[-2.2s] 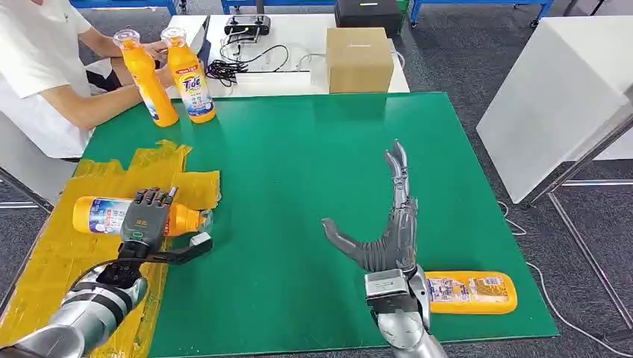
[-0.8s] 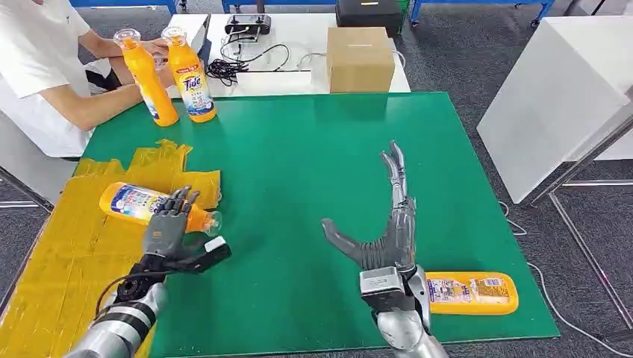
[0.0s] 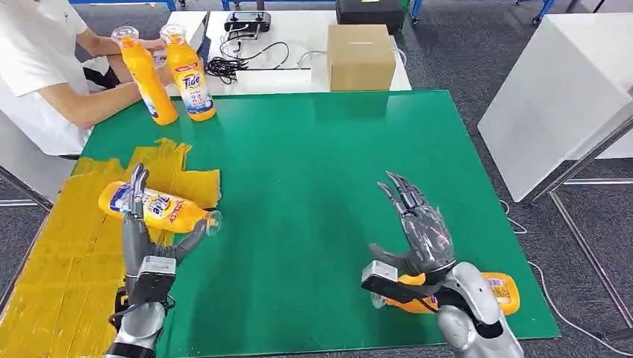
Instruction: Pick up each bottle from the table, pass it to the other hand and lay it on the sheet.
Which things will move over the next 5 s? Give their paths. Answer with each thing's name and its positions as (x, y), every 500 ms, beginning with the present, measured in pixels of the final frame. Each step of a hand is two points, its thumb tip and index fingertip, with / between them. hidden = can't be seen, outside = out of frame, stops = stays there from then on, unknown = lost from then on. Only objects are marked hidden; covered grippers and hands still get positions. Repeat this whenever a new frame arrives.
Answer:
orange detergent bottle: (156, 208) (141, 205) (127, 202) (112, 200) (112, 160) (112, 121) (112, 81) (114, 77) stops
orange detergent bottle: (449, 293) (449, 293) (449, 293) (449, 293) (442, 280) (435, 268) (428, 255) (424, 198) (419, 177) (404, 172) (319, 189)
left robot hand: (205, 222)/(144, 168) (206, 223)/(145, 170) (207, 225)/(146, 171) (208, 226)/(147, 173) (211, 227)/(152, 173) (214, 227)/(157, 174) (218, 227)/(162, 174) (232, 232)/(183, 175) (251, 241)/(215, 175) (259, 241)/(230, 173) (260, 236)/(230, 172)
right robot hand: (372, 246)/(379, 184) (394, 269)/(395, 205) (417, 292)/(412, 226) (439, 315)/(428, 247) (438, 303)/(434, 245) (436, 292)/(440, 243) (435, 281)/(446, 240) (424, 233)/(447, 193) (410, 217)/(442, 180) (395, 215)/(428, 180) (323, 231)/(342, 188)
human hand (person's right) on the left: (166, 63)/(184, 65) (139, 97)/(151, 107) (113, 131)/(117, 149) (86, 164)/(84, 191) (97, 145)/(102, 165) (108, 125)/(119, 140) (119, 106)/(136, 115) (117, 101)/(137, 111) (107, 80)/(124, 85) (134, 81)/(153, 85) (148, 78)/(169, 80)

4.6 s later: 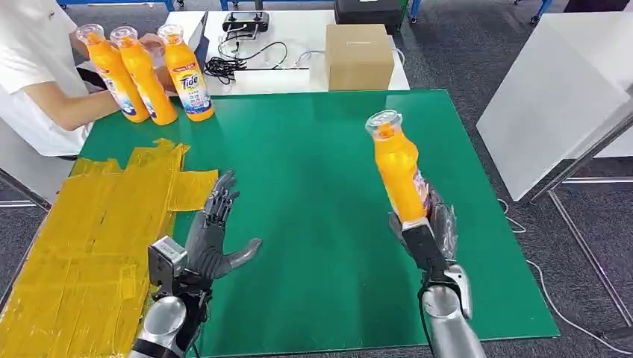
orange detergent bottle: (401, 171) (299, 193) (241, 210) (228, 214) (214, 214) (197, 212) (180, 211) (170, 215) (165, 221) (159, 224) (153, 225)
left robot hand: (260, 240)/(232, 172) (260, 235)/(229, 172) (258, 232)/(236, 163) (251, 233)/(234, 162) (238, 231)/(225, 165) (222, 228)/(216, 171) (207, 225)/(206, 176) (197, 227)/(200, 182) (191, 233)/(196, 190) (188, 236)/(189, 191) (188, 237)/(180, 187)
right robot hand: (392, 215)/(424, 180) (306, 235)/(321, 191) (257, 254)/(264, 202) (246, 260)/(254, 207) (252, 256)/(267, 200) (268, 247)/(293, 185) (283, 239)/(319, 171) (294, 233)/(336, 163) (302, 229)/(346, 160) (303, 229)/(346, 161) (299, 233)/(340, 164)
human hand (person's right) on the left: (141, 83)/(161, 86) (150, 77)/(170, 79) (156, 72)/(176, 75) stops

